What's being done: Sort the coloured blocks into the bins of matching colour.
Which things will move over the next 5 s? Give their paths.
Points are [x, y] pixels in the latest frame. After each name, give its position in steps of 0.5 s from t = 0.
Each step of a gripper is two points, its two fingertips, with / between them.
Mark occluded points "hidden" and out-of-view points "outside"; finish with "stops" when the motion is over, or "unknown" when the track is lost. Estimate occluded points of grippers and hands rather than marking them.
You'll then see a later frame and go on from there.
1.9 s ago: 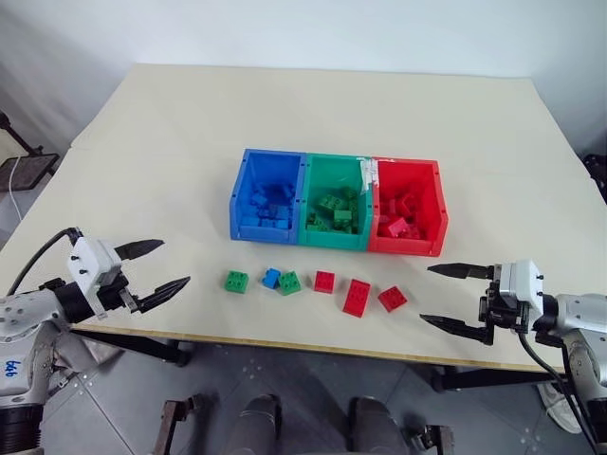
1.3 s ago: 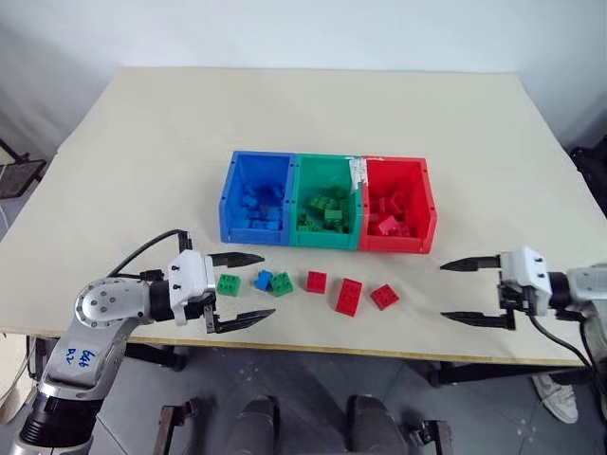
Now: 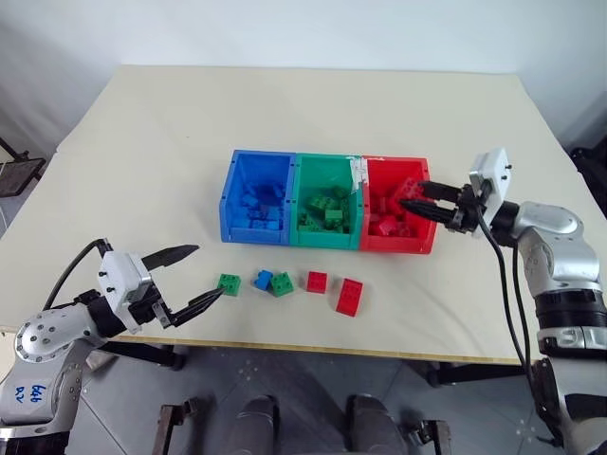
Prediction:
red square block: [409, 193] [405, 199] [395, 197] [399, 199] [396, 199] [398, 199] [397, 198] [390, 197] [399, 199] stops
long red block: [349, 297] [354, 299] [347, 297] [350, 299] [356, 276] [393, 192] [379, 199] [372, 198] [380, 199] stops
red square block: [317, 282] [321, 282] [314, 282] [318, 283] [314, 284] [316, 284] [316, 284] [311, 284] [319, 281] [333, 259] [369, 223]
left gripper: [200, 246]/[226, 288] [201, 248]/[226, 288] [243, 266]/[255, 313] [210, 275]/[228, 319] [215, 268]/[235, 313] [230, 250]/[251, 293] [237, 251]/[254, 295] [225, 262]/[241, 305] [191, 272]/[214, 312] [191, 270]/[215, 310] [176, 270]/[201, 308]
right gripper: [416, 184]/[398, 202] [423, 195]/[405, 231] [419, 271]/[419, 317] [344, 276]/[344, 318] [355, 258]/[349, 293] [410, 181]/[390, 212] [420, 216]/[406, 255] [372, 264]/[370, 307] [313, 267]/[306, 303] [328, 254]/[322, 276] [354, 249]/[350, 284]

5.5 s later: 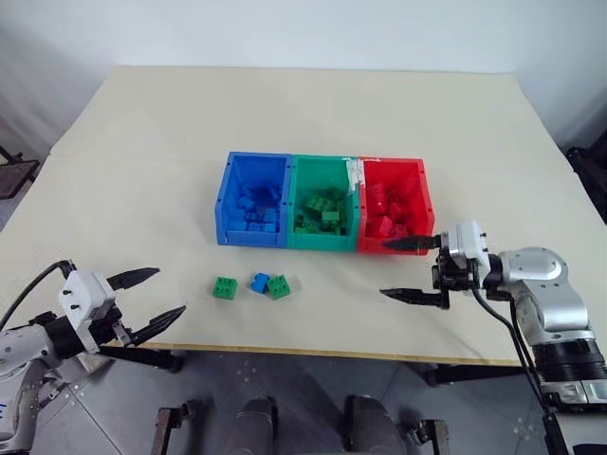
red square block: [405, 188] [408, 189] [414, 190] [414, 190] [415, 190] [403, 187] [417, 191] [417, 190] [415, 190] [414, 190] [404, 187]
green square block: [278, 287] [279, 287] [284, 287] [303, 254] [324, 196] [313, 199] [324, 204] [323, 203] [323, 203] [321, 203] [313, 202]
small blue block: [260, 282] [262, 283] [266, 283] [266, 287] [266, 288] [257, 290] [266, 288] [267, 286] [273, 277] [267, 195] [260, 195]
left gripper: [160, 269]/[187, 306] [217, 272]/[235, 310] [280, 270]/[289, 300] [296, 245]/[304, 267] [312, 191]/[325, 211] [247, 218]/[266, 253] [186, 259]/[209, 299] [241, 265]/[257, 296] [271, 267]/[280, 284] [265, 188]/[276, 201] [201, 212]/[224, 240]
right gripper: [380, 244]/[379, 291] [388, 257]/[385, 303] [390, 268]/[385, 313] [399, 266]/[387, 308] [434, 228]/[405, 262] [401, 228]/[382, 271] [368, 249]/[363, 296] [384, 271]/[381, 319] [393, 274]/[384, 320] [397, 241]/[377, 285] [385, 242]/[370, 288]

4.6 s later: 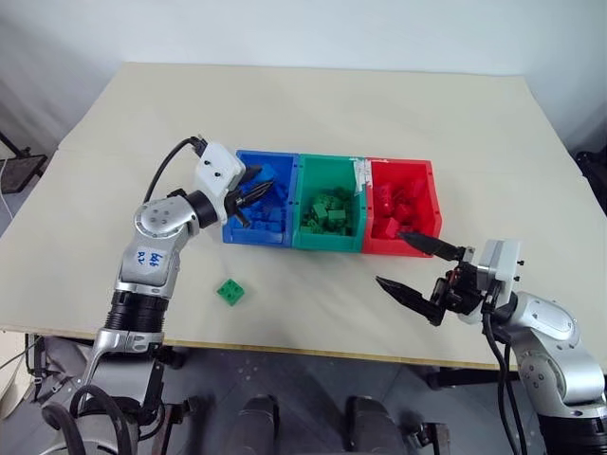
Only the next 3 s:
small blue block: [266, 174] [259, 200] [269, 199] [272, 199] [276, 198] [269, 199] [261, 200]
green square block: [230, 292] [222, 295] [230, 292] [253, 264] [275, 236] [308, 217] [327, 223]
left gripper: [263, 168]/[274, 181] [185, 223]/[211, 255] [182, 268]/[210, 305] [223, 246]/[246, 275] [264, 223]/[283, 245] [286, 206]/[303, 231] [261, 210]/[278, 248]
right gripper: [397, 233]/[376, 277] [382, 245]/[369, 291] [361, 263]/[362, 312] [382, 253]/[373, 298] [403, 244]/[383, 283] [426, 238]/[398, 275] [422, 232]/[393, 270]

